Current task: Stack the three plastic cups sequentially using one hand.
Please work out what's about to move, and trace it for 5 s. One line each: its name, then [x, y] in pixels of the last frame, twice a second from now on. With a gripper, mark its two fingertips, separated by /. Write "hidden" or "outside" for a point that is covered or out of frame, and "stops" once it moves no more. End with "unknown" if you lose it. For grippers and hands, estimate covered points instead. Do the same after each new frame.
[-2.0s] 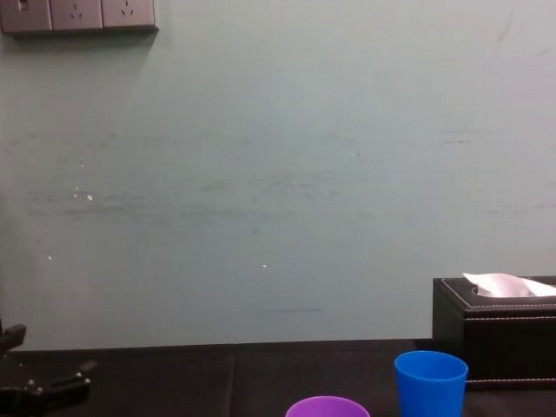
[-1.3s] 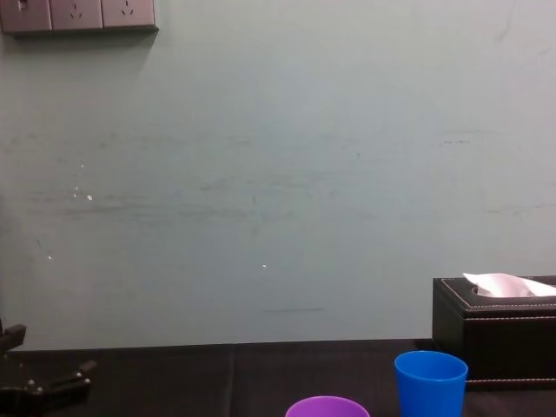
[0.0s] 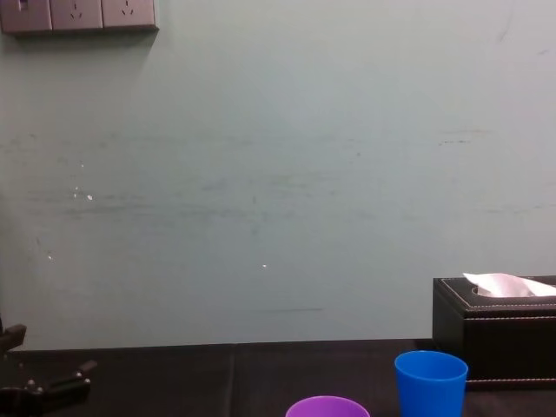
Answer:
yellow-green plastic cup: hidden hidden hidden hidden hidden [470, 375] [408, 354] [346, 332] [341, 343] [336, 354] [333, 361]
right gripper: outside outside outside outside outside [446, 381]/[486, 334] [383, 356]/[423, 313] [320, 331]/[360, 292] [315, 342]/[354, 303] [310, 354]/[349, 314] [307, 361]/[345, 321]

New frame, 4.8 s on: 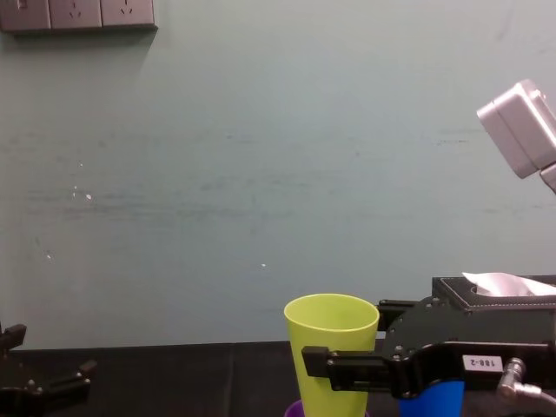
yellow-green plastic cup: [333, 361] [331, 368] [328, 379] [327, 397] [327, 415] stops
right gripper: [308, 361]/[346, 321] [305, 368]/[343, 328] [303, 380]/[340, 341] [300, 388]/[343, 342] [298, 390]/[349, 338] [310, 383]/[360, 332] [366, 369]/[415, 324] [439, 379]/[490, 343] [454, 409]/[507, 376] [441, 415]/[494, 390] [427, 415]/[480, 391]

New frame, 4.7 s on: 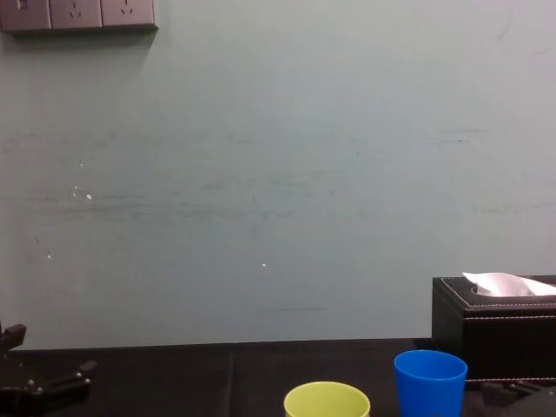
blue plastic cup: [430, 396] [430, 396] [430, 396] [430, 396] [430, 396] [431, 395] [433, 395] [437, 379] [443, 353] [440, 325] [405, 289]
right gripper: [433, 415]/[486, 394] [423, 415]/[476, 389] [416, 415]/[468, 382] [410, 408]/[460, 374] [404, 402]/[453, 370] [398, 398]/[445, 369] [398, 395]/[440, 370] [402, 376]/[442, 354] [407, 346]/[446, 325] [404, 315]/[443, 295] [367, 278]/[406, 257]

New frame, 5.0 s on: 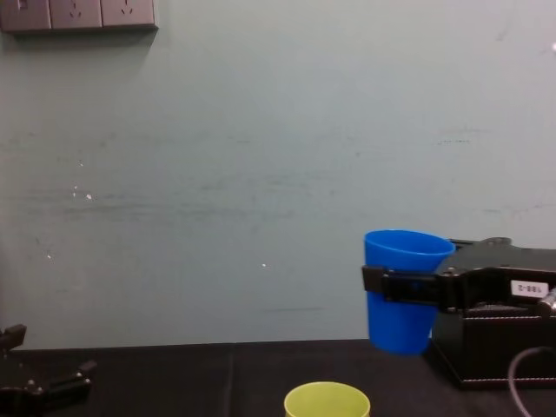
blue plastic cup: [405, 289] [360, 300] [341, 318] [336, 332] [331, 346] [330, 352] [329, 359] [328, 377] [327, 400] [327, 410] [327, 410]
right gripper: [367, 278]/[406, 257] [320, 289]/[364, 265] [300, 308]/[343, 281] [295, 323]/[338, 295] [289, 338]/[332, 308] [288, 344]/[331, 314] [287, 353]/[329, 321] [285, 363]/[331, 326] [283, 370]/[338, 327] [303, 358]/[361, 316] [337, 332]/[396, 296]

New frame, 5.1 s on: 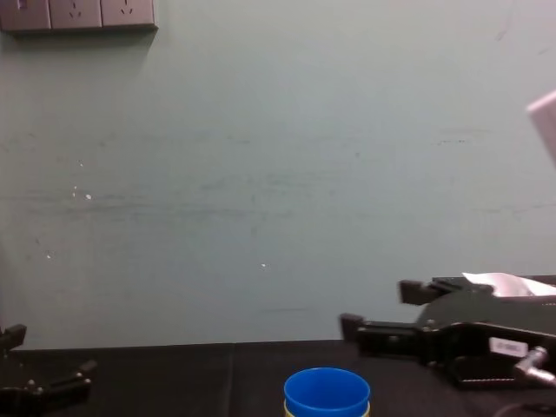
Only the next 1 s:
right gripper: [344, 327]/[403, 292] [420, 343]/[483, 305] [444, 360]/[507, 321]

